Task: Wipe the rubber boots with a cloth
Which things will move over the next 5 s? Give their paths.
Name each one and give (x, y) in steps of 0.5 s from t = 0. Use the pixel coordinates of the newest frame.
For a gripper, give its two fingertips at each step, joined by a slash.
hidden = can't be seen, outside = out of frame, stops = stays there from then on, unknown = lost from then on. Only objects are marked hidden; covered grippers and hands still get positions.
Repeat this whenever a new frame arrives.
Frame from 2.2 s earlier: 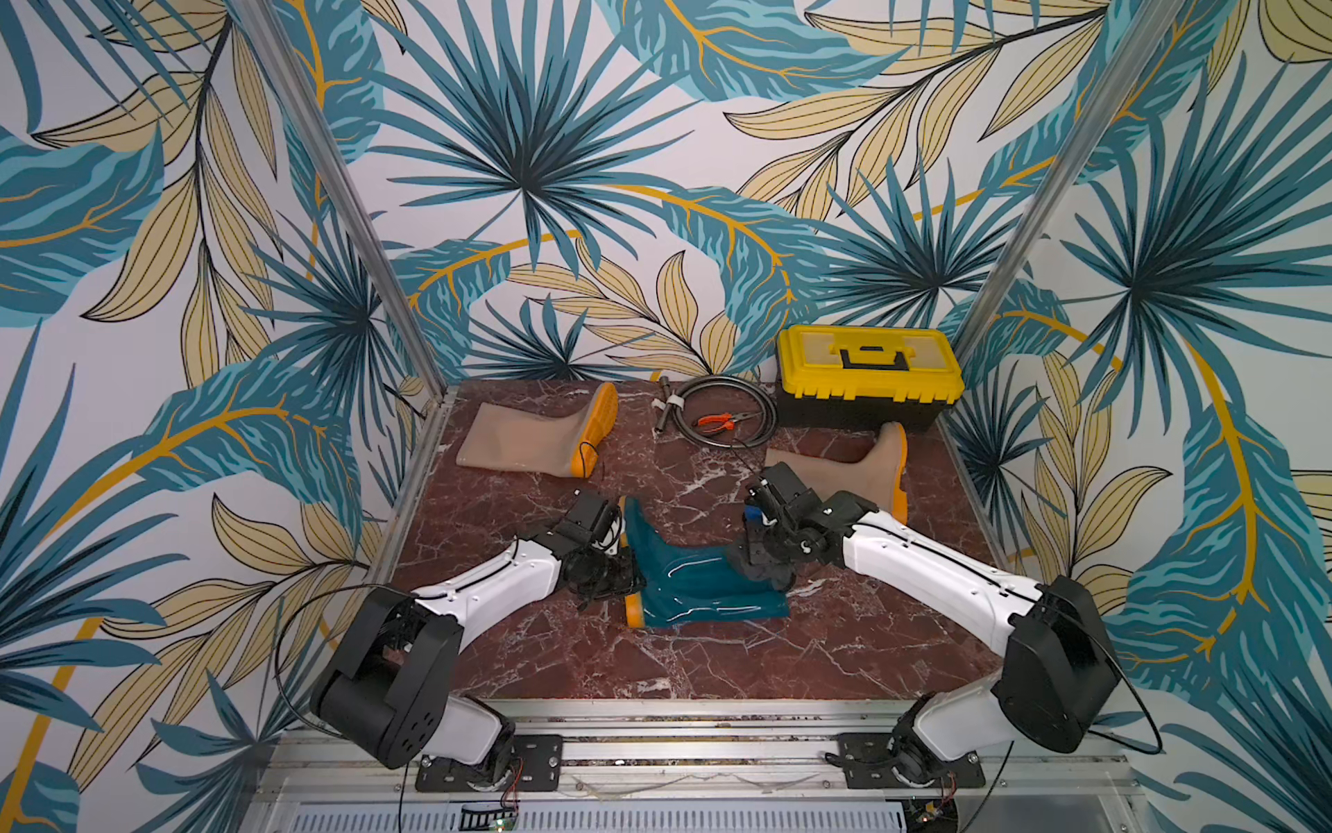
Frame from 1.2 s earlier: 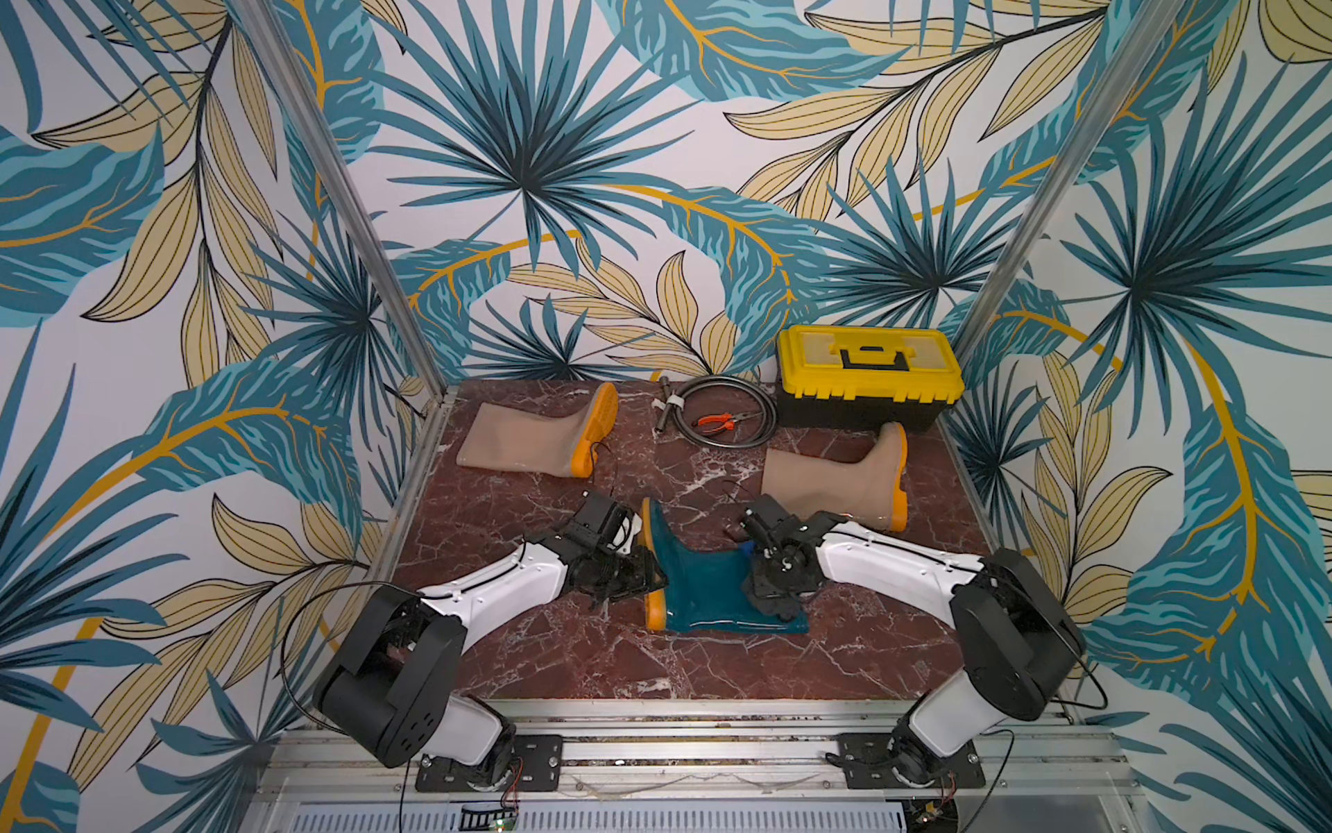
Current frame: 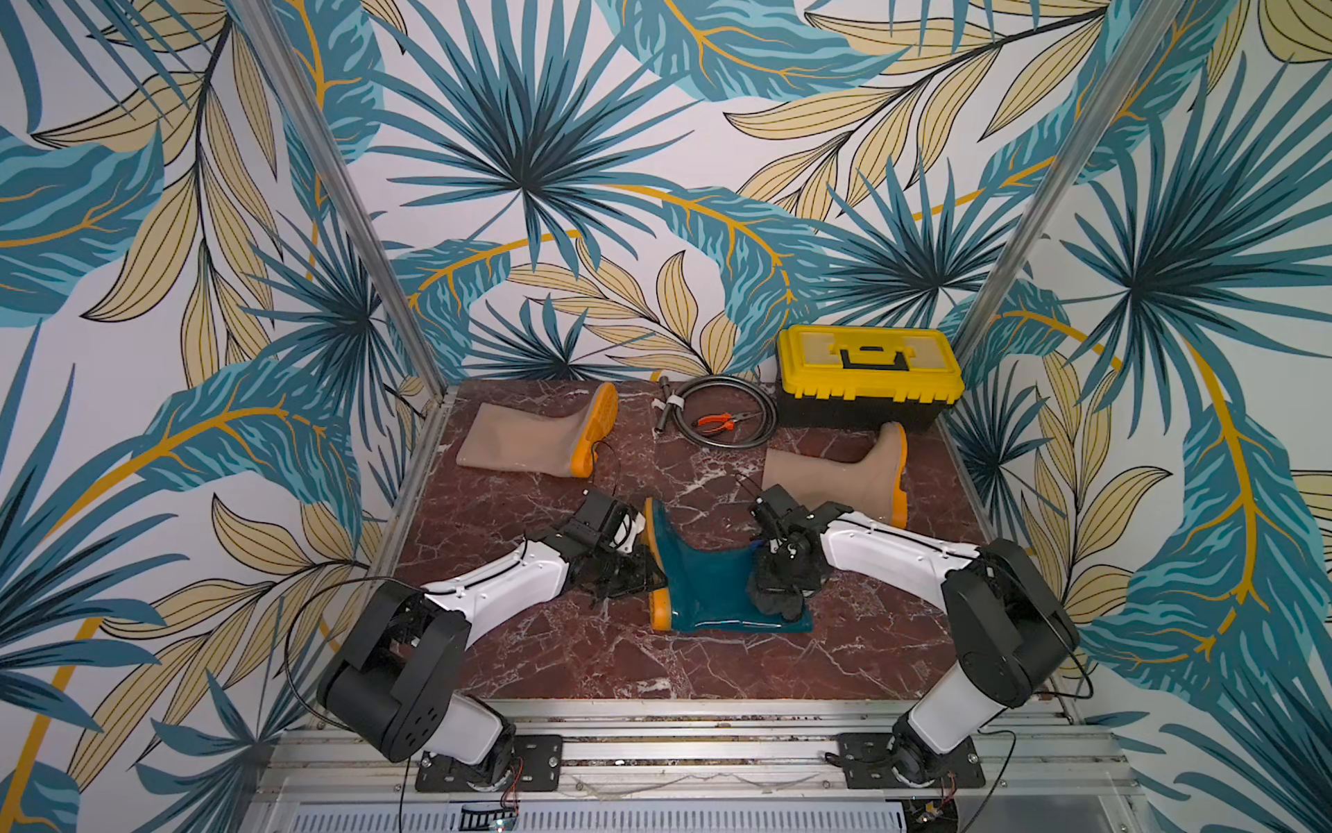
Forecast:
grey and blue cloth: (778, 585) (720, 585) (748, 611) (750, 616) (742, 621) (789, 620) (732, 628) (786, 620) (767, 561) (685, 502) (691, 545)
robot's left gripper: (656, 587)/(667, 583) (655, 585)/(673, 580) (654, 588)/(671, 584) (656, 588)/(672, 585) (657, 588)/(672, 585) (662, 587)/(677, 584) (662, 587)/(677, 584) (661, 587)/(677, 584) (644, 583)/(681, 585) (648, 611)/(679, 614) (656, 610)/(670, 612)
robot's right gripper: (771, 587)/(773, 587) (721, 580)/(724, 579) (712, 611)/(714, 610) (780, 612)/(782, 612) (677, 624)/(679, 623) (820, 615)/(822, 616) (694, 624)/(696, 623) (803, 613)/(805, 613) (771, 556)/(773, 557) (674, 482)/(676, 483) (677, 536)/(679, 537)

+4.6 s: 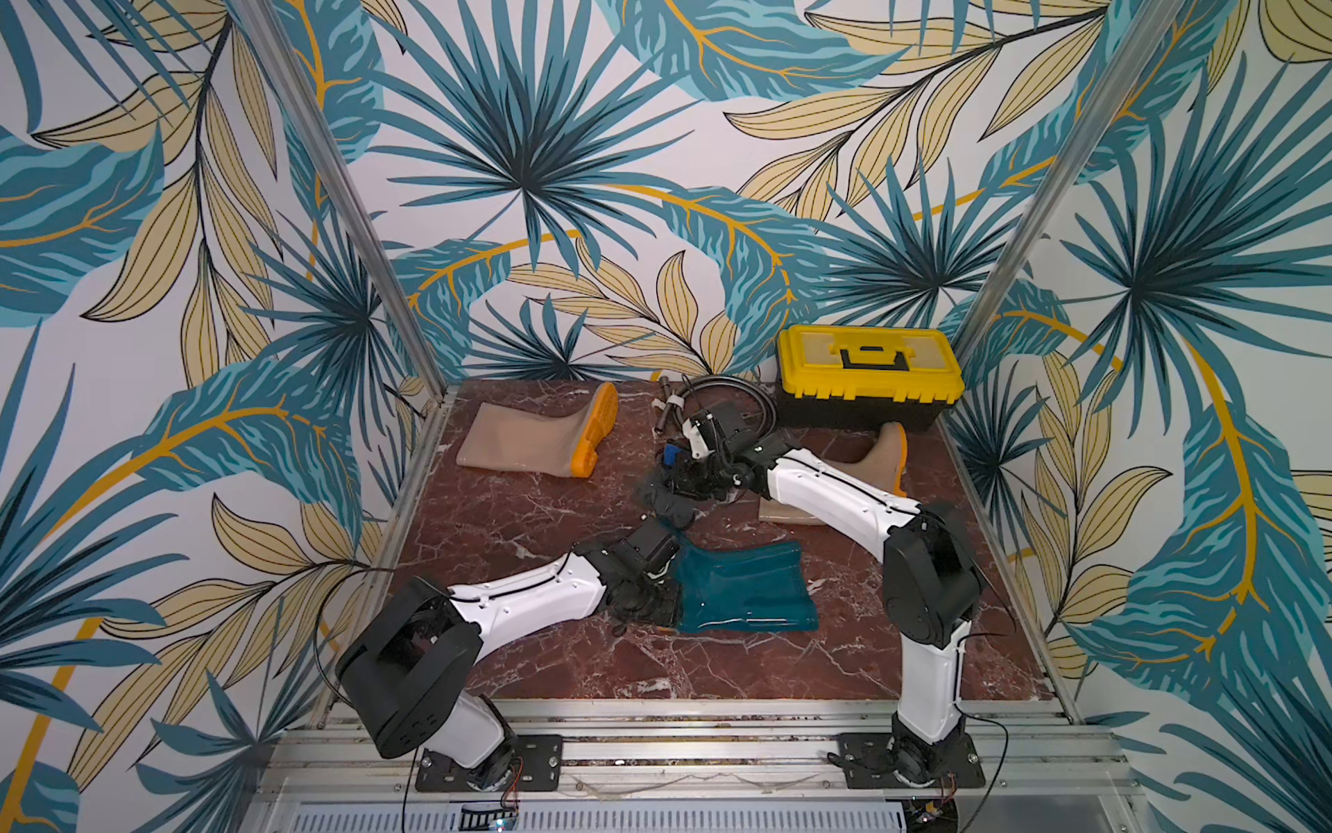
teal rubber boot: (724, 581) (720, 594) (720, 596) (720, 608) (726, 652) (718, 654) (723, 601) (724, 596) stops
grey and blue cloth: (668, 491) (697, 558) (691, 502) (681, 527) (691, 606) (745, 556) (755, 510) (705, 509) (692, 543) (726, 540) (760, 537)
robot's left gripper: (656, 611)/(680, 614) (652, 611)/(666, 613) (650, 608)/(663, 612) (635, 590)/(668, 602) (632, 614)/(660, 620) (653, 596)/(663, 596) (660, 543)/(681, 541) (648, 581)/(664, 582) (651, 615)/(663, 616) (653, 615)/(663, 615) (660, 607)/(670, 608)
robot's right gripper: (667, 485)/(669, 485) (683, 560)/(685, 561) (685, 496)/(687, 496) (672, 525)/(674, 525) (683, 605)/(685, 605) (739, 548)/(741, 548) (758, 508)/(760, 508) (693, 488)/(695, 489) (682, 568)/(684, 568) (681, 578)/(683, 578) (686, 550)/(688, 550)

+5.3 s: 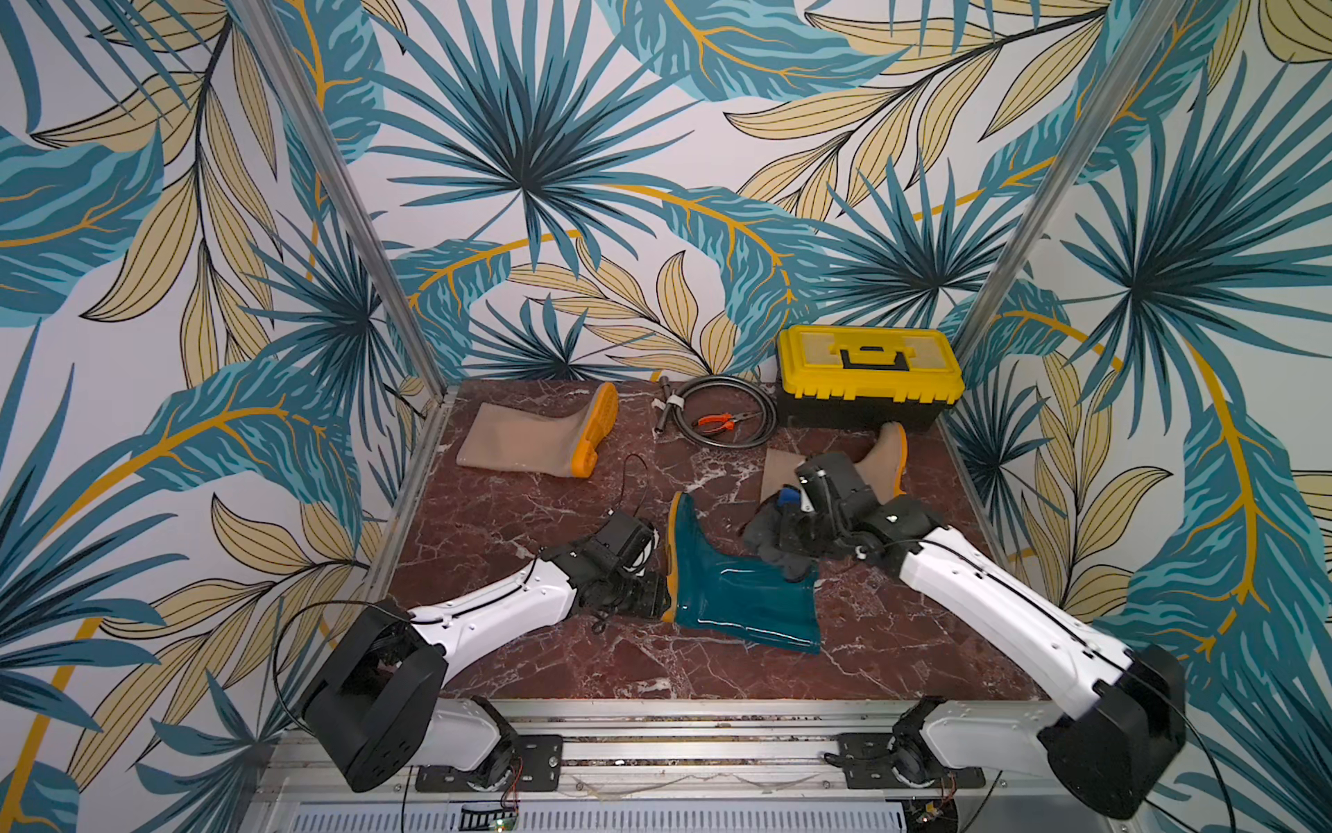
teal rubber boot: (733, 587) (733, 587) (733, 587) (733, 587) (697, 557) (623, 525) (530, 498) (483, 474) (475, 484) (461, 515) (457, 521)
grey and blue cloth: (780, 535) (878, 598) (882, 615) stops
robot's left gripper: (644, 600)/(669, 603) (673, 551)/(703, 568) (752, 593)/(776, 631) (787, 608)/(803, 651) (788, 612)/(789, 616) (652, 453)/(653, 453) (544, 438)/(544, 439) (460, 400)/(461, 400) (463, 430)/(464, 430) (432, 498)/(459, 492) (402, 516)/(465, 494)
robot's right gripper: (776, 532)/(778, 533) (876, 592)/(878, 593) (860, 581)/(906, 600) (866, 568)/(913, 589) (858, 569)/(903, 591) (828, 554)/(860, 573) (687, 516)/(720, 520) (509, 495)/(535, 493) (484, 519)/(502, 517) (457, 568)/(474, 564) (471, 574)/(490, 569)

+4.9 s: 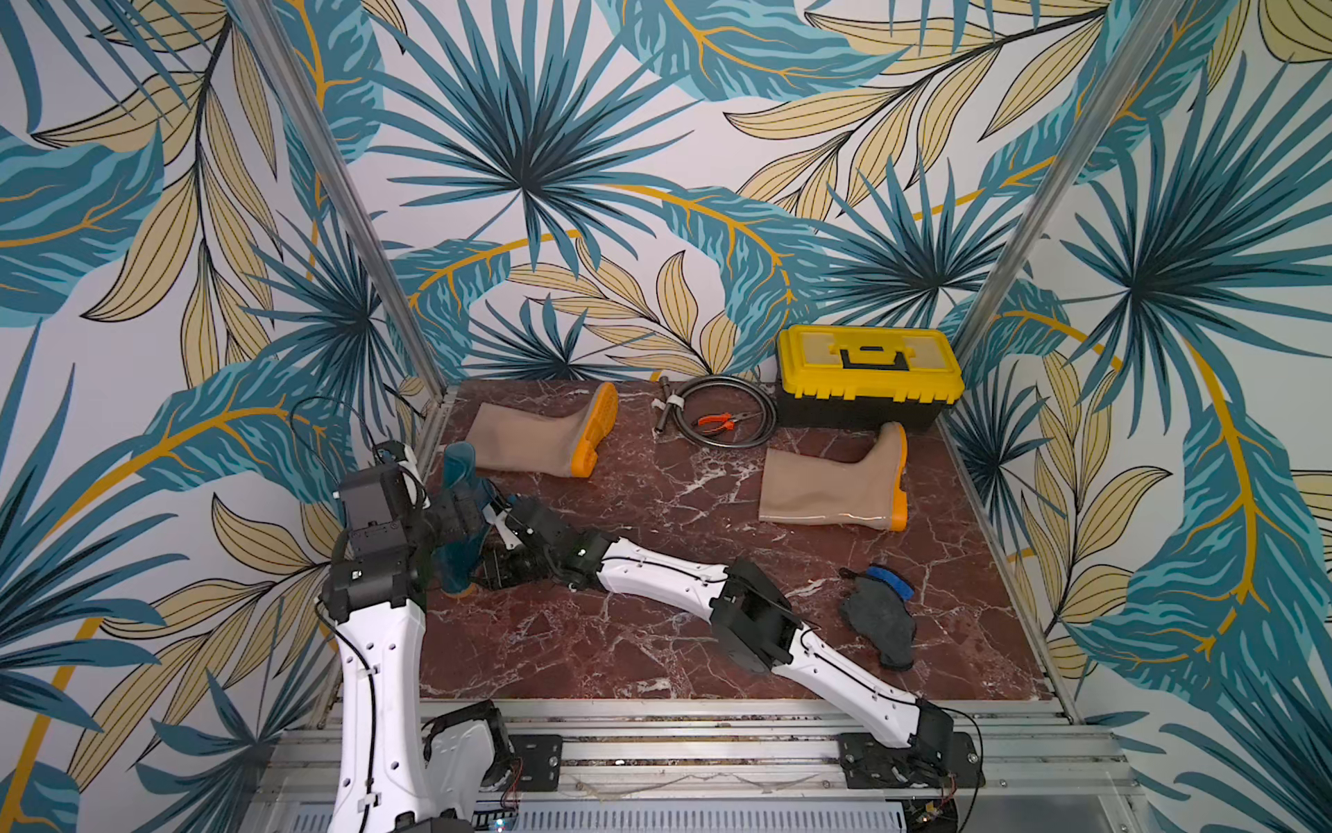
beige rubber boot: (541, 437) (541, 437) (541, 437) (541, 437) (541, 437) (545, 439) (570, 437) (641, 435) (650, 497) (658, 558) (659, 572)
robot's left gripper: (407, 516)/(468, 495) (390, 514)/(457, 491) (377, 462)/(452, 449) (516, 399)/(574, 407) (566, 423)/(611, 425) (581, 442)/(609, 443) (604, 442)/(613, 444) (670, 459)/(681, 464) (707, 544)/(746, 551) (624, 519)/(664, 519) (605, 529)/(645, 528)
robot's right gripper: (467, 574)/(485, 569) (474, 564)/(494, 558) (526, 515)/(554, 509) (600, 468)/(632, 471) (688, 477)/(723, 481) (698, 486)/(734, 489) (713, 488)/(749, 492) (764, 512)/(802, 520) (782, 568)/(821, 580) (712, 547)/(739, 555) (719, 552)/(759, 556)

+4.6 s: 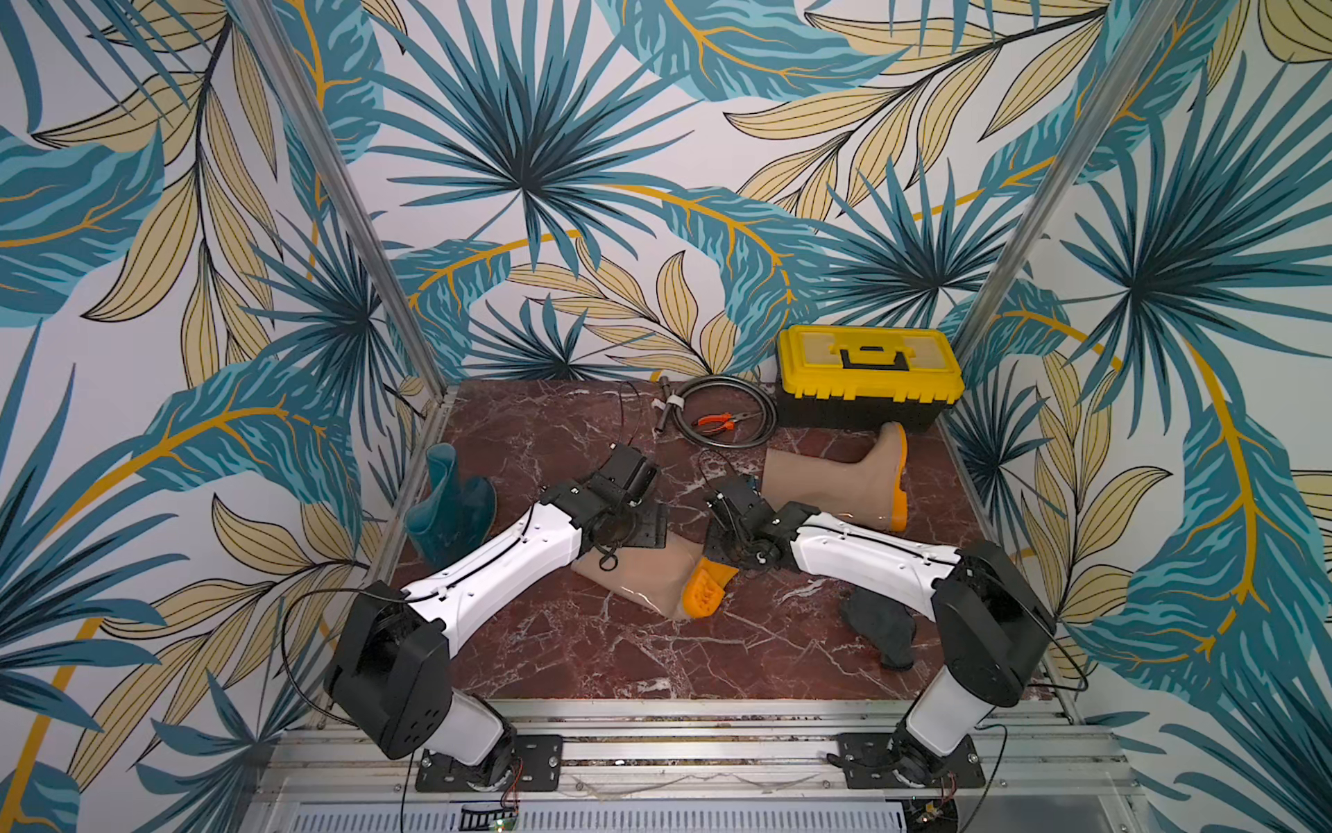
grey and blue cloth: (878, 616) (878, 616) (878, 616) (878, 616) (877, 616) (869, 612) (842, 584) (748, 556) (683, 566) (668, 560) (639, 554)
robot's left gripper: (622, 527)/(662, 528) (597, 521)/(637, 519) (611, 534)/(634, 530) (614, 556)/(617, 555) (620, 557)/(622, 557) (620, 559)/(623, 557) (603, 563)/(631, 554) (580, 567)/(609, 553) (600, 570)/(615, 561) (607, 572)/(609, 570) (607, 575)/(608, 575)
robot's right gripper: (713, 545)/(725, 548) (722, 557)/(764, 563) (700, 567)/(735, 574) (707, 551)/(728, 551) (816, 554)/(869, 563) (842, 594)/(891, 616) (831, 583)/(835, 585) (726, 538)/(731, 539) (659, 568)/(689, 562) (652, 562)/(656, 562) (627, 556)/(631, 555)

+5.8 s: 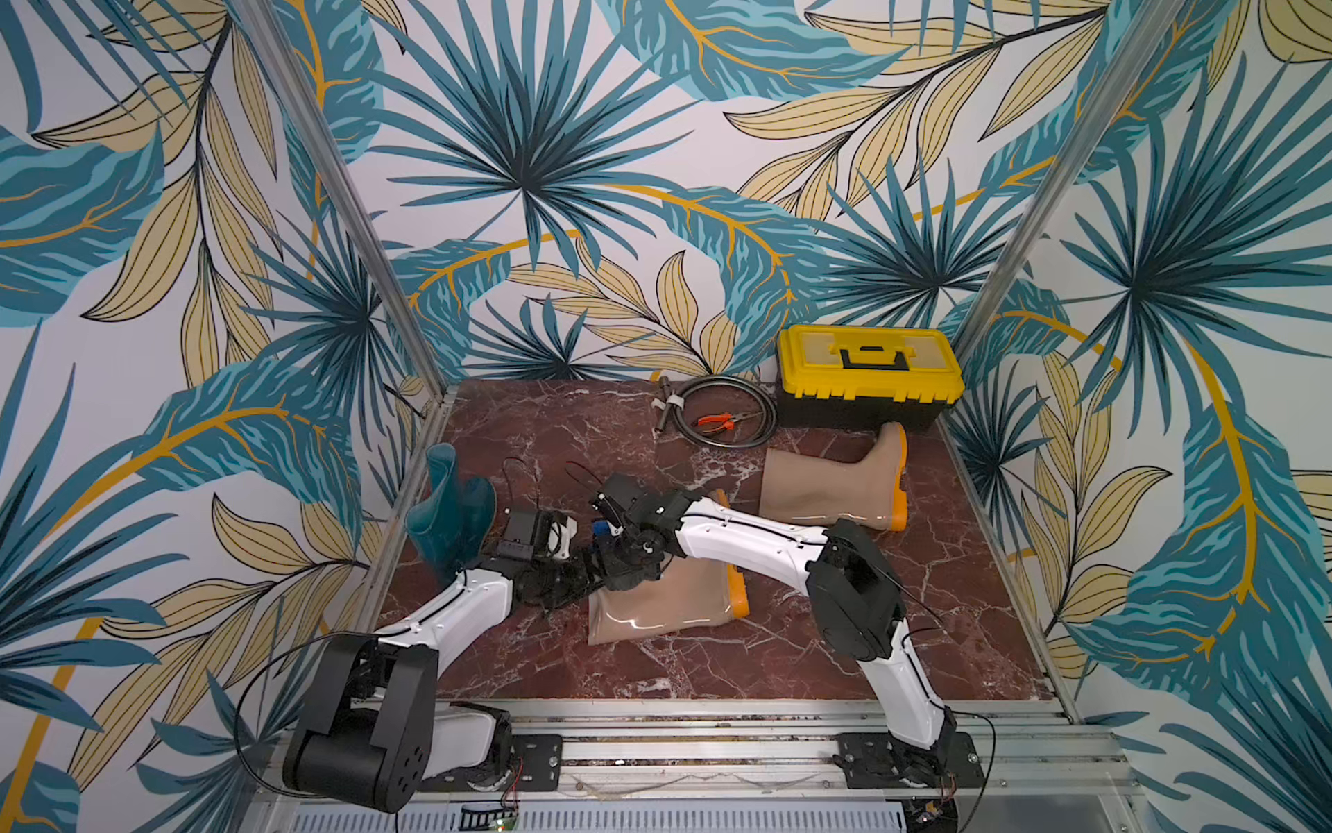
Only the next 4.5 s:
grey and blue cloth: (622, 556) (712, 533) (631, 585) (695, 573) (697, 561) (688, 564) (657, 612) (699, 612) (696, 613) (680, 573)
robot's right gripper: (611, 562)/(615, 560) (705, 529)/(710, 529) (620, 586)/(625, 585) (688, 570)/(692, 569) (650, 586)/(655, 585) (654, 564)/(659, 563) (664, 614)/(669, 613) (649, 618)/(653, 617) (700, 605)/(705, 605) (670, 559)/(675, 558)

